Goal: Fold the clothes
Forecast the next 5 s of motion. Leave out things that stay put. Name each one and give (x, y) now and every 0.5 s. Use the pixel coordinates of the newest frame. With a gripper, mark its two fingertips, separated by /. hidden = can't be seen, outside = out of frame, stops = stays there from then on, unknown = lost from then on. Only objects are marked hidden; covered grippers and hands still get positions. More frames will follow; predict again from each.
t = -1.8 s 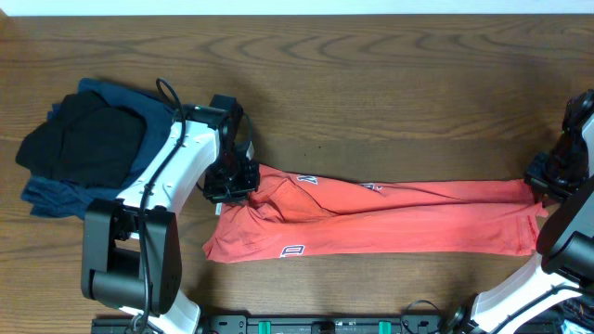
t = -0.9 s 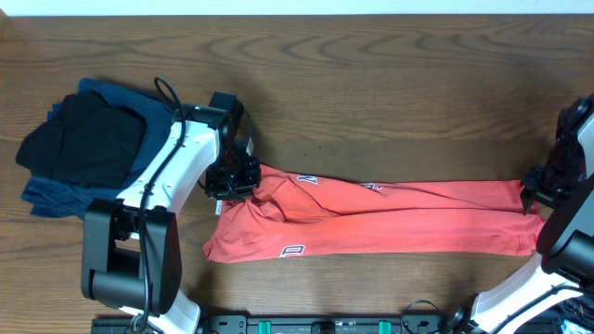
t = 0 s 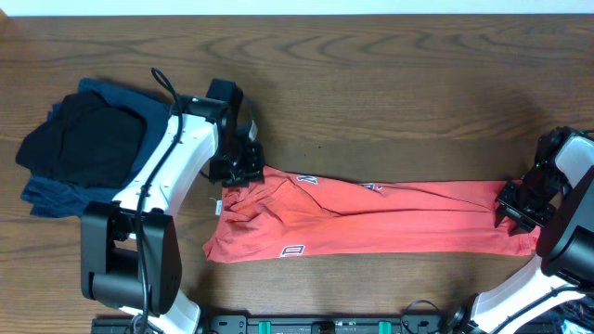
robot's left gripper: (250, 185)/(263, 182) (278, 189)/(294, 188) (267, 213)/(282, 211) (259, 209)/(279, 205) (272, 183)/(294, 181) (289, 191)/(290, 190) (322, 191)/(322, 191) (374, 224)/(375, 225) (358, 196)/(361, 197) (281, 170)/(312, 171) (258, 195)/(281, 190)
robot's right gripper: (498, 227)/(510, 234) (496, 217)/(511, 227) (508, 199)/(527, 211) stops

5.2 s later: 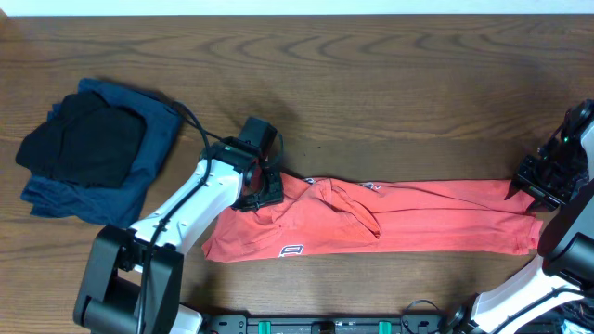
robot's left gripper: (260, 202)/(277, 197) (241, 197)/(242, 197) (224, 222)/(225, 222) (209, 210)/(219, 204) (230, 204)/(243, 198) (280, 223)/(293, 223) (319, 227)/(333, 228) (347, 210)/(348, 210) (328, 223)/(339, 223) (321, 226)/(335, 225) (337, 222)/(338, 222)
robot's right gripper: (508, 200)/(527, 211) (508, 199)/(527, 211) (508, 199)/(527, 211) (503, 200)/(525, 213) (493, 212)/(515, 223) (506, 199)/(528, 210) (517, 187)/(541, 199) stops

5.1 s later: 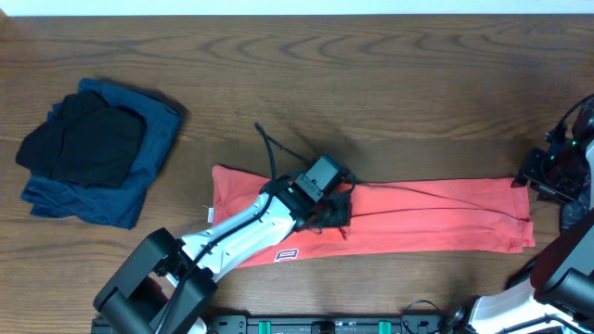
red T-shirt with lettering: (356, 219) (356, 219) (356, 219) (356, 219) (355, 210) (348, 190) (344, 181) (343, 180) (343, 180) (342, 180) (348, 179)
robot's left gripper: (346, 214)/(346, 214) (341, 207)/(360, 207) (276, 184)/(289, 182) (271, 219)/(283, 216) (269, 198)/(280, 193) (261, 167)/(271, 163) (240, 158)/(250, 153) (231, 156)/(244, 150) (237, 164)/(251, 157) (237, 167)/(251, 161) (236, 176)/(250, 170)
robot's right gripper: (514, 185)/(538, 197) (514, 185)/(538, 197) (513, 186)/(537, 199) (498, 202)/(527, 215) (500, 207)/(525, 220) (488, 192)/(512, 203) (481, 176)/(507, 185) (501, 176)/(530, 186) (489, 195)/(516, 202) (487, 188)/(496, 190) (505, 194)/(505, 194)

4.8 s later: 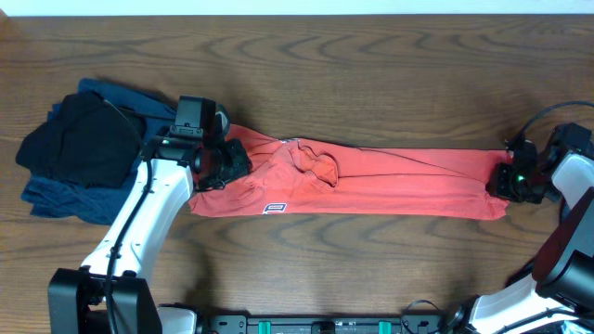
red T-shirt with lettering: (342, 180) (357, 178) (332, 177) (329, 177) (327, 176) (327, 176) (327, 176) (327, 176) (327, 176) (317, 177) (310, 171)
robot's left gripper: (236, 172)/(250, 166) (233, 176)/(247, 170) (231, 178)/(245, 172) (230, 179)/(245, 173) (230, 180)/(245, 174) (226, 182)/(249, 172) (224, 174)/(254, 163) (220, 169)/(248, 159) (238, 169)/(257, 162) (240, 176)/(241, 176) (220, 124)/(221, 124)
robot's right gripper: (491, 189)/(491, 189) (511, 165)/(511, 165) (430, 154)/(430, 154) (395, 165)/(395, 165) (377, 168)/(395, 167) (383, 167)/(400, 166) (381, 171)/(423, 170) (382, 174)/(425, 173) (382, 175)/(425, 173) (388, 173)/(430, 173) (418, 165)/(424, 165)

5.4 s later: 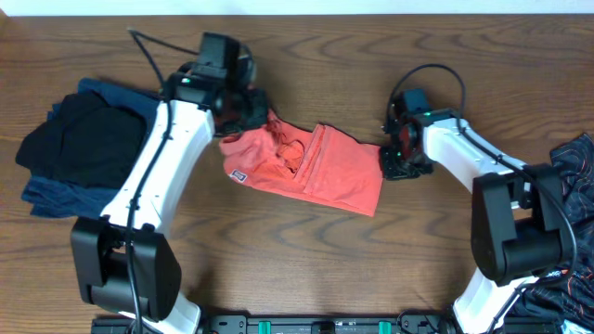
red T-shirt with lettering: (305, 164) (321, 168) (329, 170) stops
robot's left gripper: (263, 116)/(264, 116) (326, 136)/(327, 136) (355, 146)/(356, 146) (330, 145)/(352, 149) (225, 110)/(247, 103) (243, 133)/(262, 125) (263, 150)/(282, 144) (269, 152)/(288, 147) stops
robot's right gripper: (387, 174)/(393, 174) (381, 175)/(386, 174) (381, 177)/(387, 176) (390, 174)/(404, 174) (359, 135)/(373, 133) (322, 162)/(339, 156) (316, 181)/(332, 176) (310, 181)/(321, 178) (331, 185)/(331, 185) (379, 193)/(382, 193) (375, 142)/(385, 143)

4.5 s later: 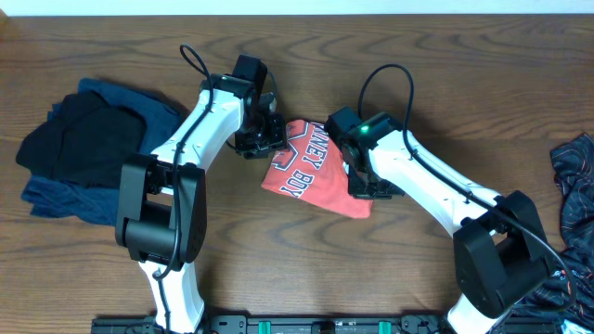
red T-shirt with lettering: (326, 168) (326, 168) (327, 168) (331, 168) (333, 169) (332, 171) (330, 175) (328, 179) (327, 180) (325, 182) (323, 185)
robot's left gripper: (268, 154)/(288, 149) (269, 150)/(288, 145) (269, 144)/(289, 139) (269, 145)/(288, 140) (268, 146)/(288, 142) (281, 128)/(304, 126) (292, 134)/(315, 134) (279, 180)/(302, 179) (264, 181)/(290, 179) (253, 128)/(285, 124) (252, 177)/(282, 175)
robot's right gripper: (379, 193)/(382, 193) (375, 142)/(385, 143) (355, 133)/(364, 133) (402, 148)/(403, 149) (399, 148)/(407, 150) (379, 150)/(385, 151) (377, 174)/(380, 174) (375, 151)/(381, 151) (381, 150)/(390, 150) (367, 173)/(376, 173) (351, 205)/(359, 204)

